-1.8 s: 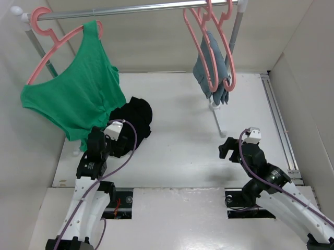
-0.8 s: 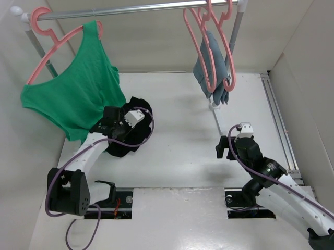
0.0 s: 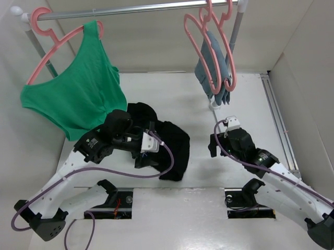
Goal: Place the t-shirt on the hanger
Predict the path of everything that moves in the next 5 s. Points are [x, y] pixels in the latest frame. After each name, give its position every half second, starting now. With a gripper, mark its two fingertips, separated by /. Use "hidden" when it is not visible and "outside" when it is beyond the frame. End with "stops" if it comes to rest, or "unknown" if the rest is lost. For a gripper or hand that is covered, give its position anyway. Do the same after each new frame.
black t-shirt: [154, 141] [156, 143] [157, 145] [157, 144] [158, 146] [161, 148] stops
pink plastic hanger: [205, 48] [205, 49] [204, 48] [204, 47] [204, 48] [204, 47] [204, 46] [204, 48] [203, 46] [194, 41] [177, 42]
robot's left gripper: [161, 140]/[158, 162] [148, 131]/[156, 148] [142, 152]/[142, 152] [141, 158]/[142, 164] [145, 137]/[151, 152] [149, 130]/[157, 143] [135, 123]/[149, 131] [126, 121]/[142, 127] stops
robot's right gripper: [209, 145]/[226, 141] [193, 146]/[208, 139] [176, 143]/[189, 134] [169, 138]/[170, 138] [187, 154]/[187, 154] [194, 170]/[205, 161] [173, 165]/[180, 146] [181, 92]/[199, 66] [194, 48]/[211, 40] [199, 51]/[203, 48] [195, 50]/[196, 49]

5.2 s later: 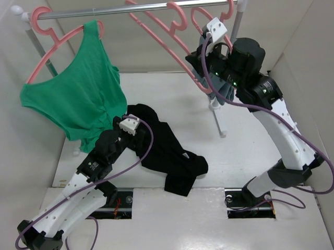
pink plastic hanger: [170, 43] [181, 95] [213, 125] [218, 133] [209, 155] [210, 165] [213, 156] [207, 158] [204, 163] [200, 162] [193, 138]
robot's left gripper: [130, 123]/[143, 130] [151, 128]/[158, 139] [166, 136]/[172, 148] [166, 144]/[167, 146] [166, 138]/[166, 138] [163, 139]/[163, 139] [162, 141]/[162, 141] [161, 144]/[161, 144] [160, 138]/[160, 138] [165, 132]/[165, 132] [169, 124]/[169, 124]
robot's right gripper: [187, 54]/[188, 54] [195, 101]/[196, 100] [223, 133]/[224, 132] [227, 139]/[228, 138] [221, 158]/[221, 157] [222, 168]/[222, 168] [224, 159]/[225, 158] [219, 160]/[220, 159] [216, 166]/[216, 165] [213, 166]/[213, 166] [205, 143]/[205, 143]

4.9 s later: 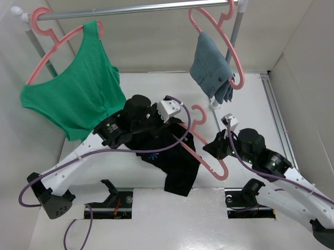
black t-shirt: [164, 144] [165, 141] [165, 143] [164, 145] [162, 145] [160, 145] [159, 145] [159, 145] [165, 145] [172, 144] [173, 144]
pink plastic hanger: [193, 139] [192, 132] [190, 134] [188, 137] [173, 128] [170, 122] [164, 118] [164, 117] [167, 127] [169, 130] [171, 126]
robot's left gripper: [170, 124]/[170, 124] [166, 138]/[166, 154] [157, 104]/[164, 126] [167, 122]/[166, 127] [153, 126]/[153, 126] [147, 132]/[147, 132] [142, 132]/[142, 132] [143, 133]/[143, 133] [143, 137]/[143, 137] [138, 133]/[138, 133] [138, 123]/[138, 123]
robot's right gripper: [203, 146]/[204, 145] [206, 134]/[207, 133] [202, 140]/[202, 139] [200, 142]/[201, 141] [201, 132]/[213, 121] [209, 136]/[224, 131] [186, 139]/[198, 130] [167, 137]/[171, 134] [204, 124]/[204, 124] [217, 130]/[217, 130] [219, 132]/[219, 132]

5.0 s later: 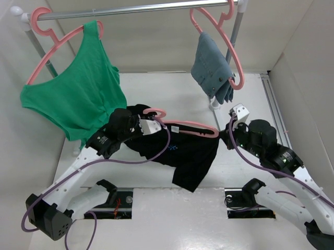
black t-shirt: [173, 144] [173, 142] [174, 140] [178, 139] [176, 141] [177, 142] [181, 145] [187, 146] [197, 142] [196, 130] [196, 137]
pink plastic hanger: [171, 126] [169, 125] [169, 125] [173, 128] [174, 135] [175, 136] [181, 140] [191, 136] [203, 121] [199, 102] [203, 115]
robot's left gripper: [138, 123]/[138, 123] [135, 118]/[135, 118] [133, 122]/[133, 122] [147, 130]/[147, 130] [149, 136]/[149, 137] [151, 136]/[151, 136] [153, 132]/[153, 132] [154, 120]/[154, 121] [134, 85]/[143, 103] [132, 82]/[143, 100] [139, 101]/[143, 108]
robot's right gripper: [219, 132]/[219, 132] [221, 127]/[221, 127] [213, 126]/[213, 126] [203, 129]/[205, 127] [205, 135]/[214, 120] [179, 140]/[183, 129] [187, 135]/[188, 134] [196, 132]/[197, 131] [206, 114]/[207, 113] [202, 97]/[203, 96] [213, 117]/[214, 116]

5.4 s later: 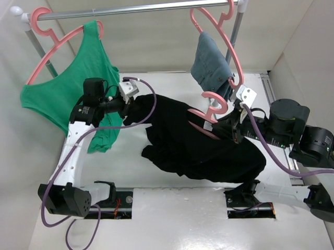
black t-shirt: [196, 142] [196, 142] [192, 130] [188, 113] [185, 95] [182, 77] [182, 75] [183, 72] [187, 74] [190, 77] [189, 78]
pink plastic hanger: [207, 126] [210, 126] [198, 102] [192, 77] [191, 58] [190, 39] [193, 36] [196, 34] [199, 37] stops
robot's left gripper: [140, 106]/[140, 106] [127, 91]/[127, 91] [118, 87]/[129, 100] [104, 80]/[123, 93] [110, 90]/[128, 101] [110, 91]/[128, 102] [110, 93]/[128, 103] [108, 93]/[126, 103] [107, 93]/[126, 103] [110, 100]/[128, 109] [112, 116]/[129, 121]
robot's right gripper: [212, 122]/[213, 121] [219, 128]/[220, 127] [199, 96]/[200, 95] [204, 67]/[205, 67] [202, 37]/[203, 37] [193, 36]/[194, 35] [202, 28]/[204, 27] [197, 24]/[198, 24] [190, 36]/[207, 32] [204, 67]/[229, 56] [198, 142]/[215, 132]

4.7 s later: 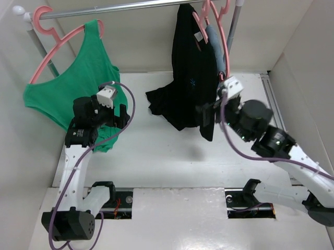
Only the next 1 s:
robot's left gripper: [112, 109]/[129, 116] [112, 117]/[130, 122] [112, 117]/[130, 121]
robot's right gripper: [197, 105]/[217, 93] [203, 151]/[219, 145] [215, 147]/[232, 151]

